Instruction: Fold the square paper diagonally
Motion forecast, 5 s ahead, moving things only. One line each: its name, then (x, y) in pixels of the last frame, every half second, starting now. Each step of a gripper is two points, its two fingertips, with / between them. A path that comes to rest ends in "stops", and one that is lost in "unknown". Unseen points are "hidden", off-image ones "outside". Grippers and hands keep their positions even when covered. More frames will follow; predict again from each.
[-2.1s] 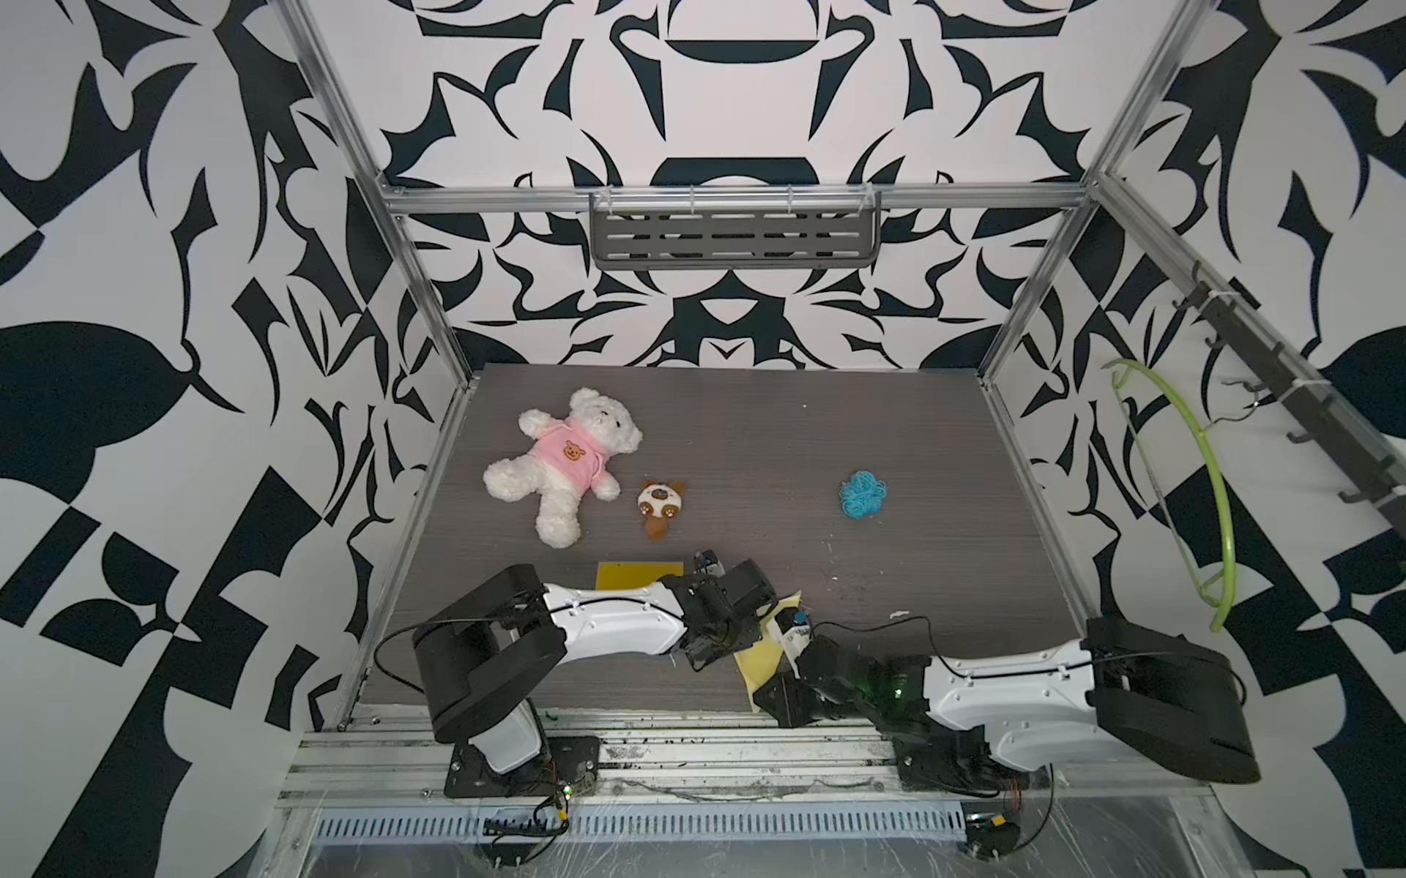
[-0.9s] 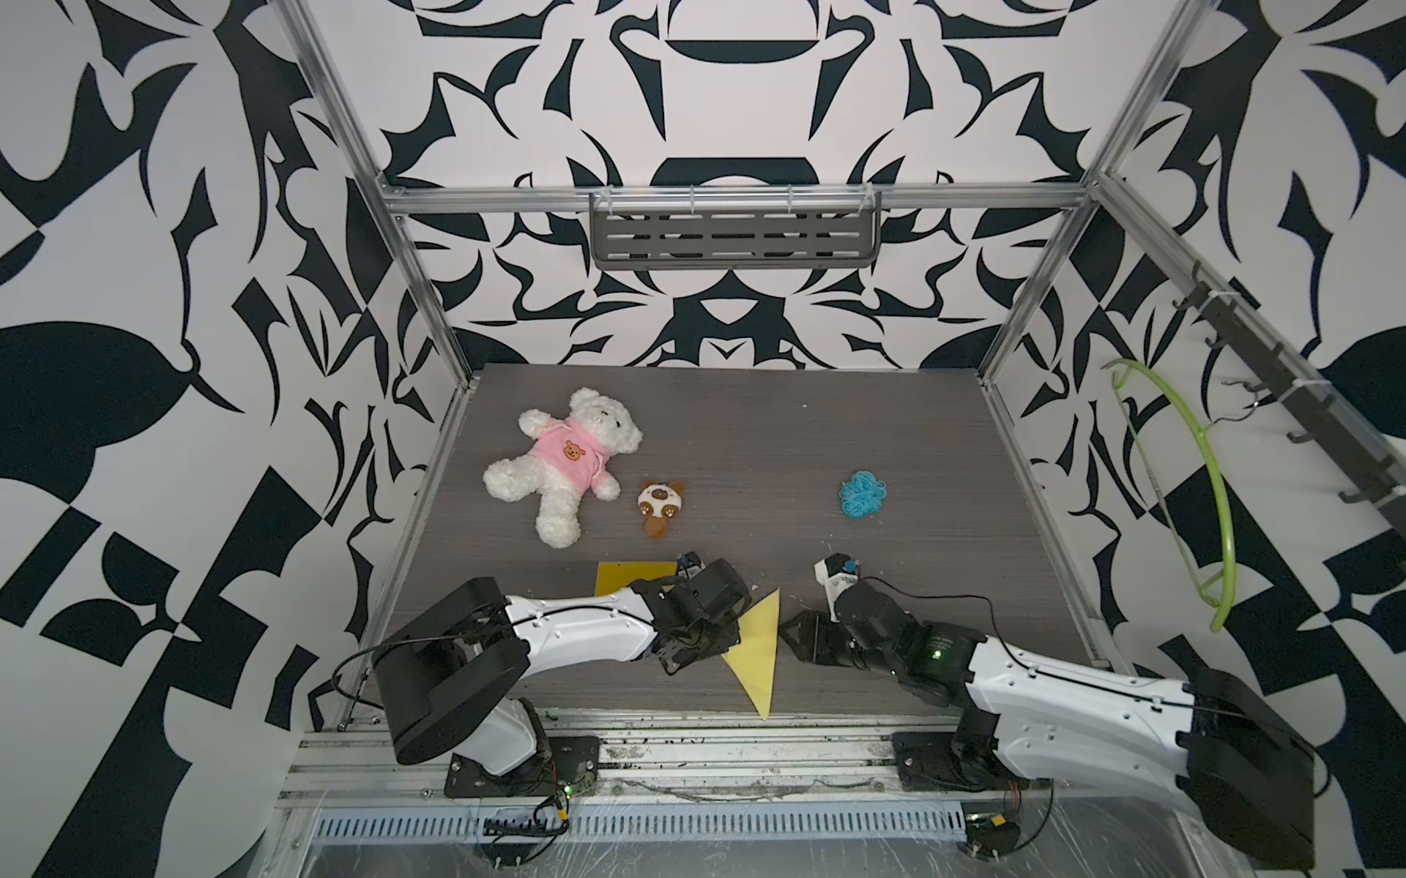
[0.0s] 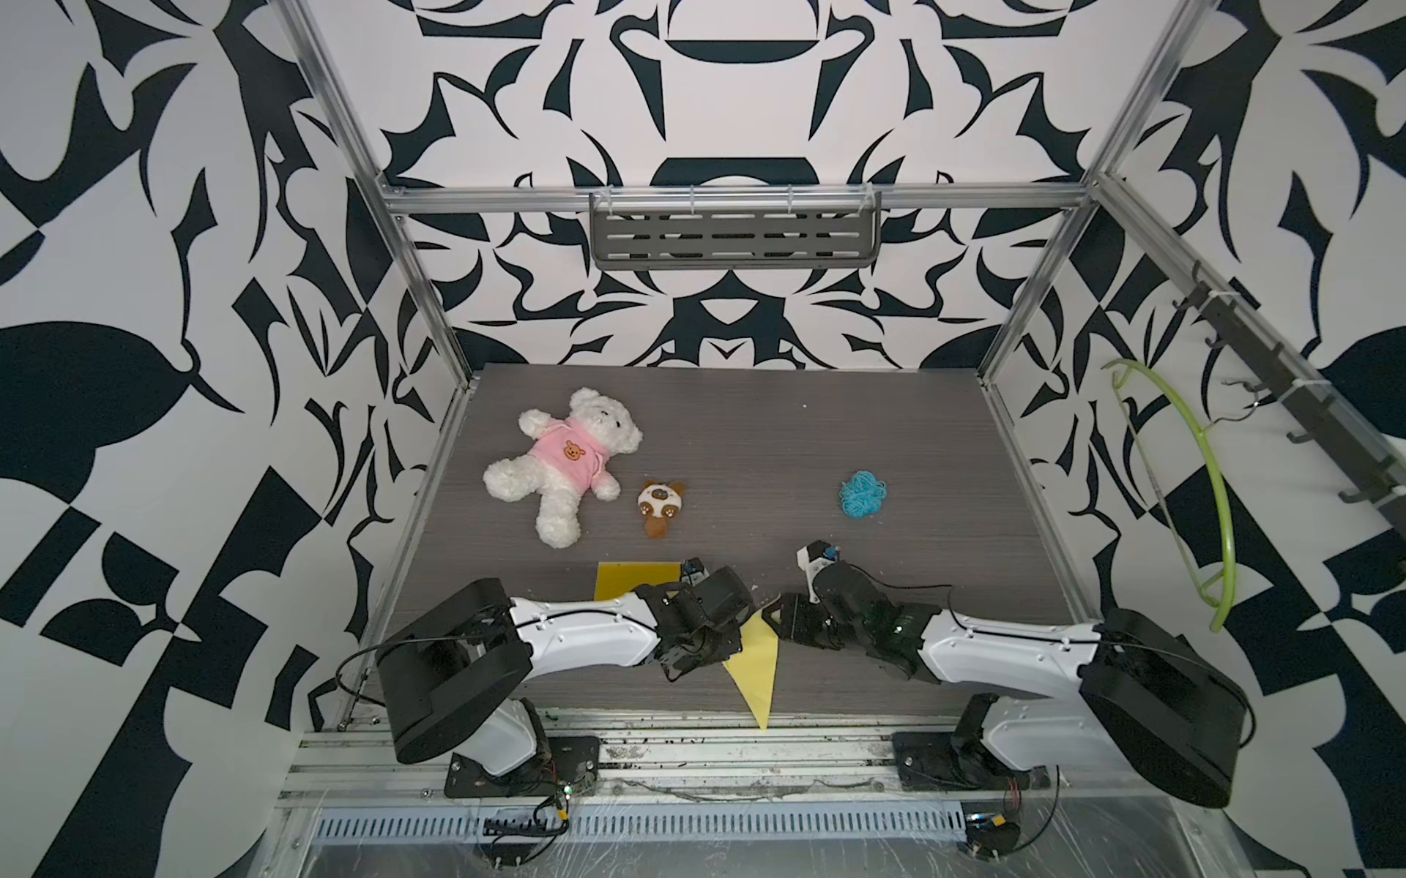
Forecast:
pale yellow folded paper: (751, 658) (751, 651) (757, 626) (764, 612) stops
robot's left gripper: (730, 646)/(730, 646) (727, 646)/(731, 645) (750, 604)/(760, 601) (767, 638)/(771, 637) (771, 651)/(773, 651) stops
robot's right gripper: (764, 614)/(779, 617) (775, 616)/(776, 616) (788, 593)/(788, 593) (802, 583)/(803, 583) (804, 579)/(825, 587) (785, 590)/(786, 590) (777, 628)/(778, 628) (776, 631)/(777, 631) (781, 611)/(782, 612) (786, 586)/(786, 586) (794, 568)/(794, 568)

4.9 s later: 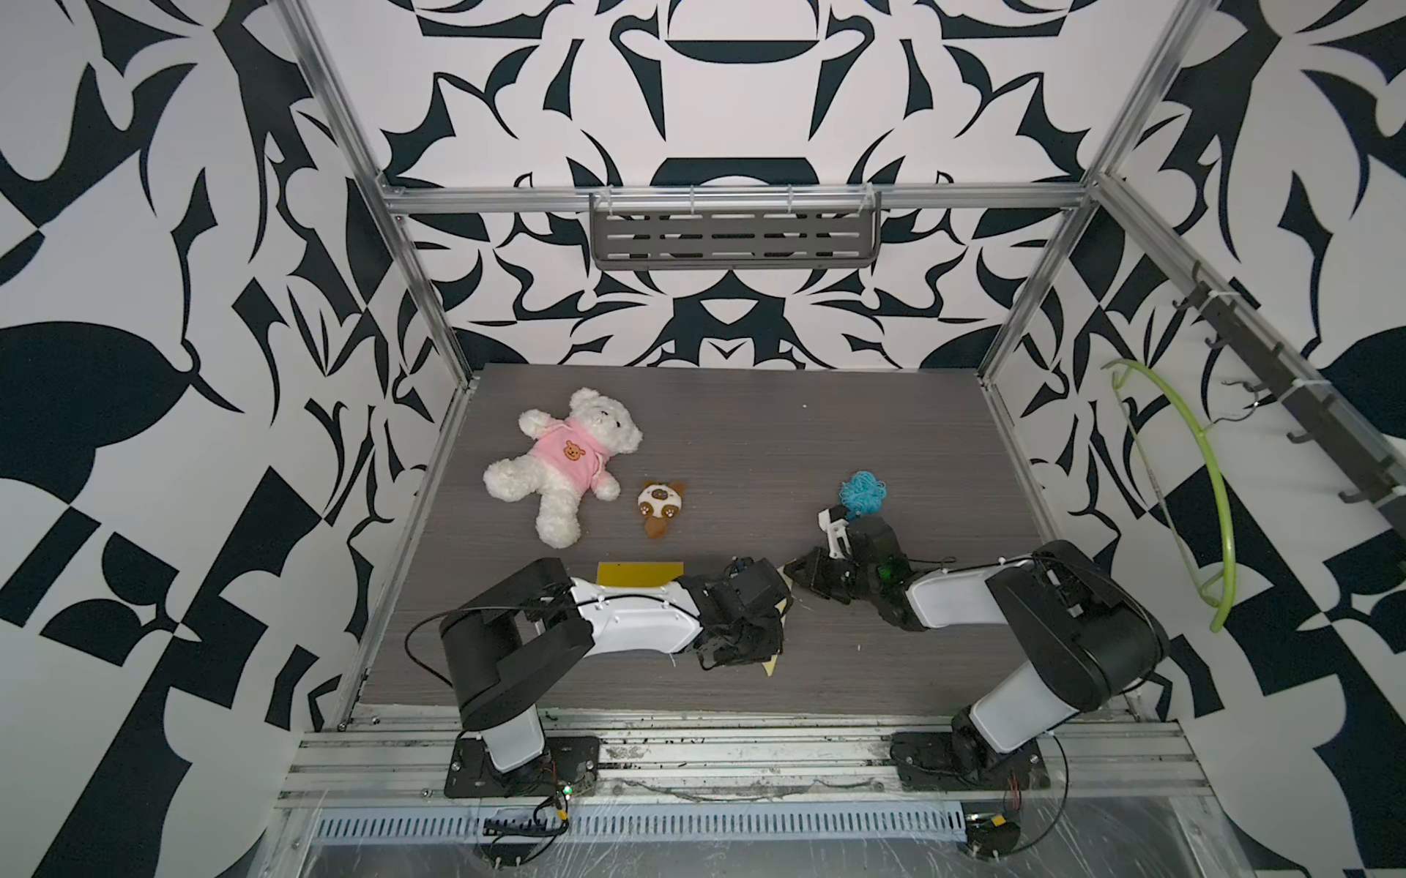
pale yellow folded paper: (762, 608) (762, 608) (762, 608) (762, 608) (762, 608) (762, 608) (762, 608) (762, 607) (762, 605) (759, 574) (732, 535)
robot's left gripper: (776, 652)/(776, 652) (778, 651)/(778, 651) (778, 651)/(778, 651) (778, 651)/(778, 651) (780, 653)/(780, 653) (781, 653)/(781, 653) (781, 653)/(781, 653) (786, 672)/(786, 672) (785, 702)/(785, 702) (735, 642)/(741, 640) (687, 613)/(701, 607)
robot's right gripper: (790, 571)/(791, 571) (808, 553)/(808, 553) (805, 559)/(809, 560) (789, 588)/(793, 588) (786, 587)/(789, 587) (781, 574)/(785, 574) (782, 587)/(784, 588) (781, 584)/(782, 585) (779, 580)/(780, 580) (780, 553)/(781, 554) (763, 501)/(763, 502)

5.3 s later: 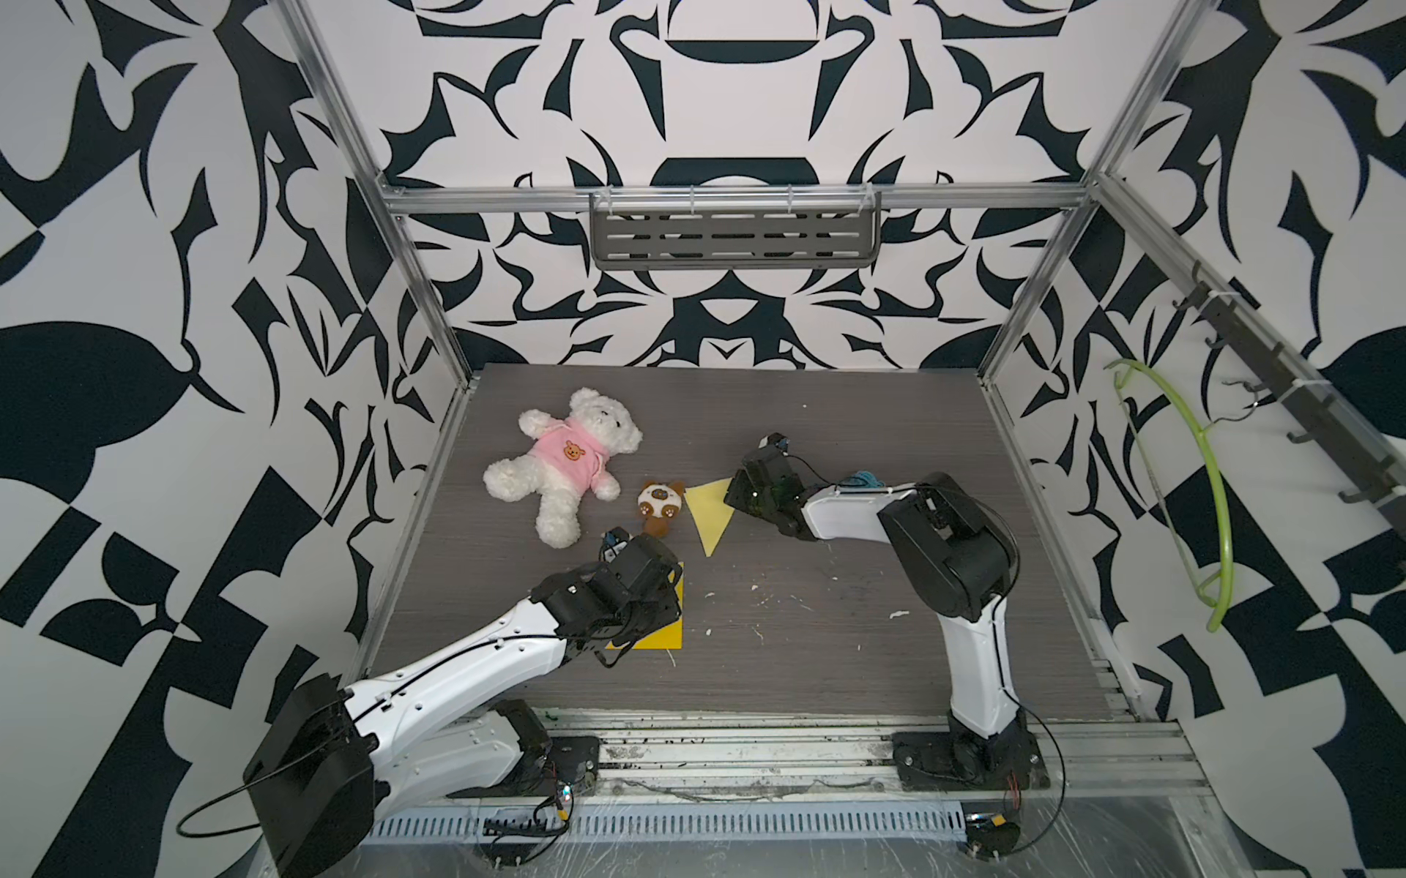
bright yellow paper: (637, 604) (637, 604) (637, 604) (639, 602) (683, 610) (747, 619) stops
robot's left gripper: (665, 611)/(679, 604) (650, 616)/(669, 607) (628, 609)/(647, 600) (628, 623)/(640, 618) (675, 630)/(686, 627) (748, 639)/(761, 637) (714, 584)/(731, 577) (683, 590)/(696, 585) (686, 593)/(694, 590) (704, 590)/(708, 589) (708, 590)/(711, 590)
robot's right gripper: (735, 490)/(736, 490) (727, 484)/(734, 486) (759, 495)/(770, 498) (793, 560)/(807, 562) (802, 578)/(816, 579) (830, 603)/(846, 606) (824, 629)/(844, 634) (801, 633)/(833, 642) (791, 639)/(820, 647) stops

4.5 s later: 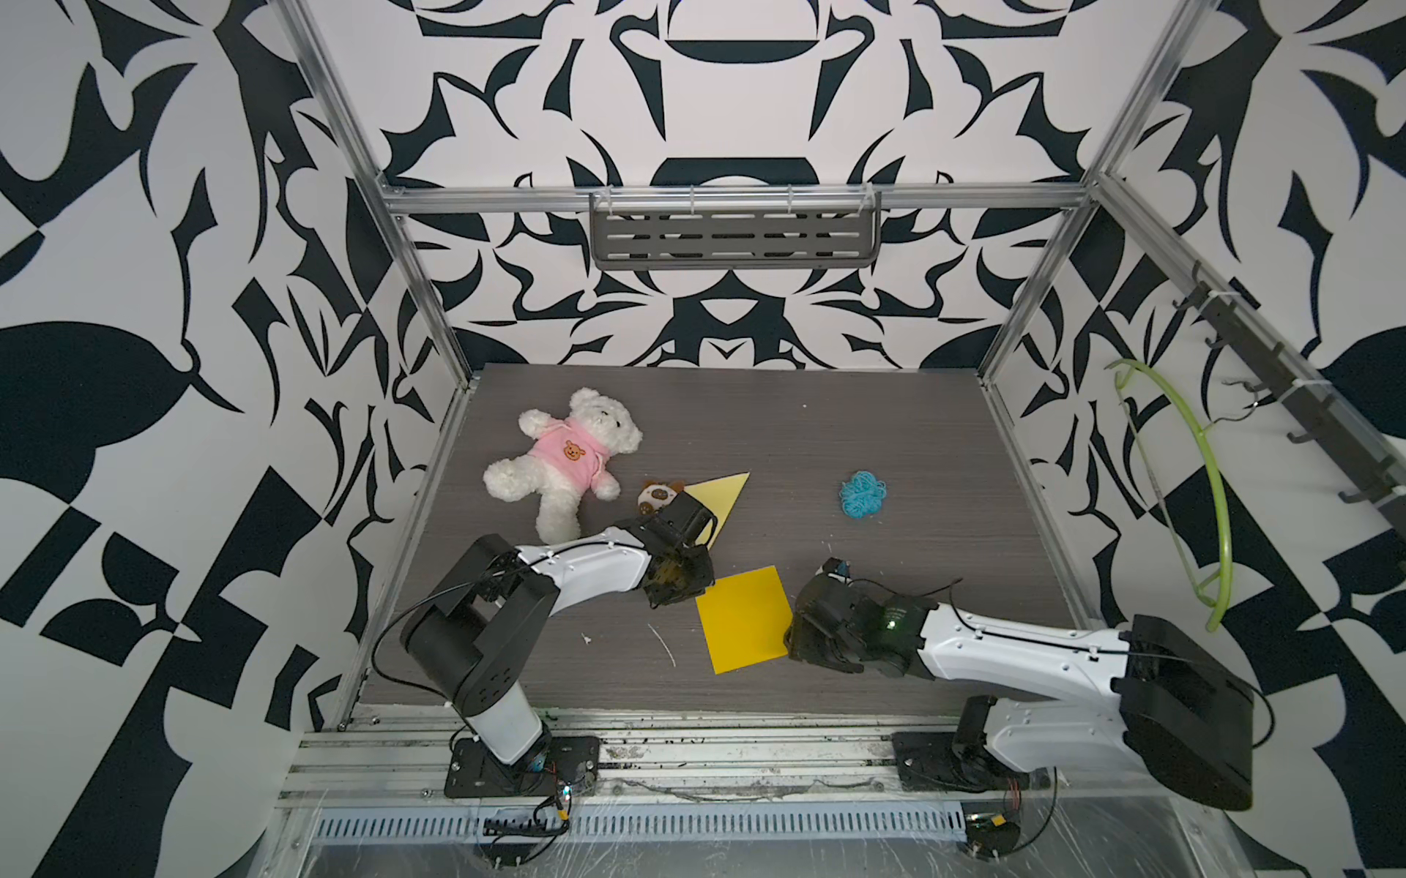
robot's right gripper: (785, 639)/(812, 647) (788, 641)/(811, 649) (788, 640)/(805, 647) (787, 639)/(801, 645) (775, 627)/(788, 632) (756, 614)/(771, 619) (739, 599)/(758, 607) (742, 590)/(764, 601) (759, 604)/(779, 614) (781, 626)/(796, 633) (792, 636)/(801, 640)

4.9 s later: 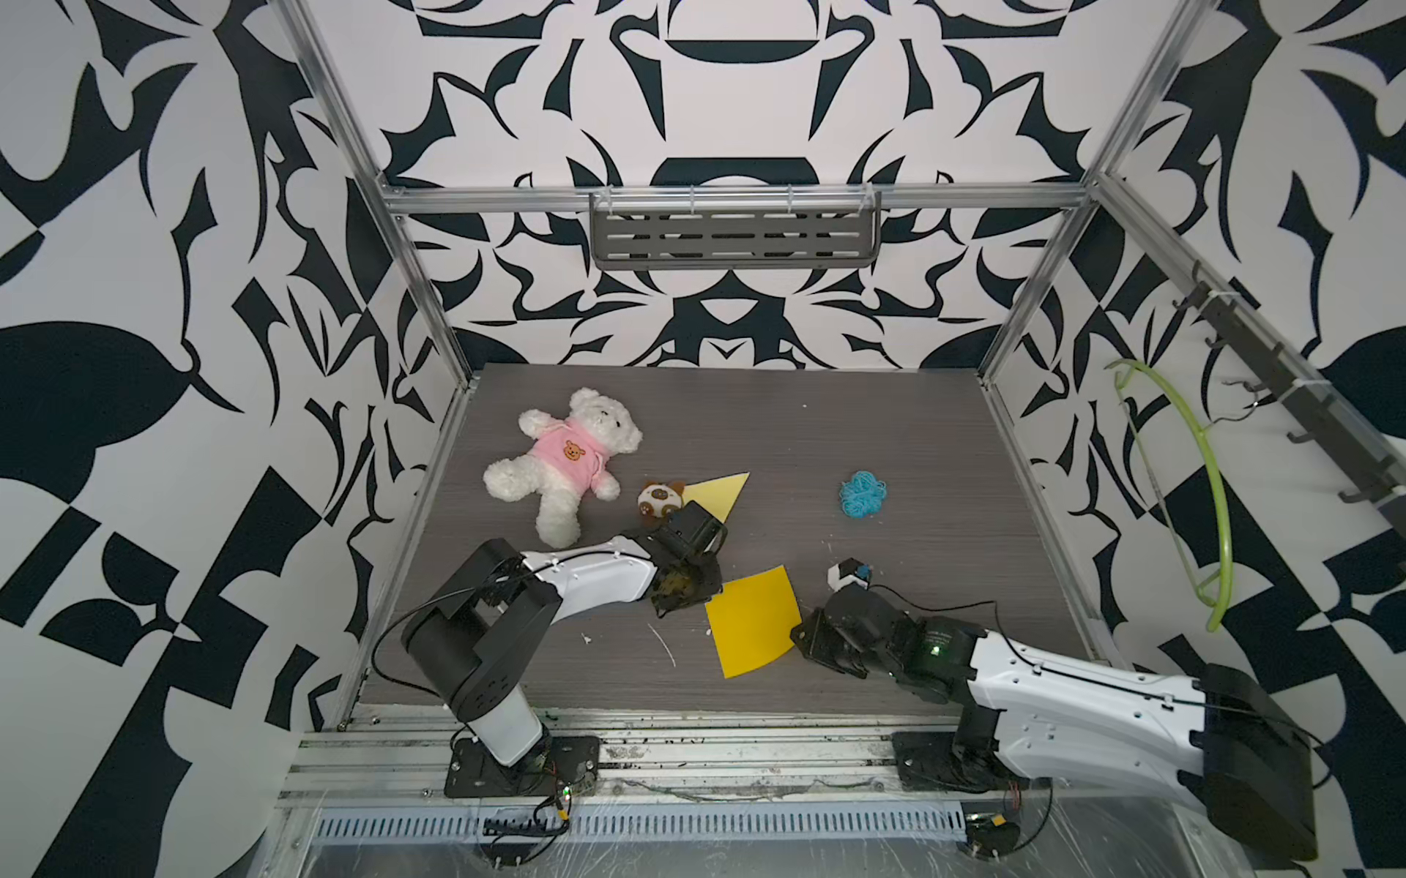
robot's right gripper: (791, 635)/(800, 638) (799, 638)/(807, 641) (798, 633)/(799, 634) (798, 633)/(809, 638) (794, 632)/(805, 637) (797, 635)/(809, 641) (804, 638)/(813, 643) (814, 639)/(814, 640) (776, 613)/(776, 613) (727, 612)/(728, 612) (719, 610)/(719, 610)

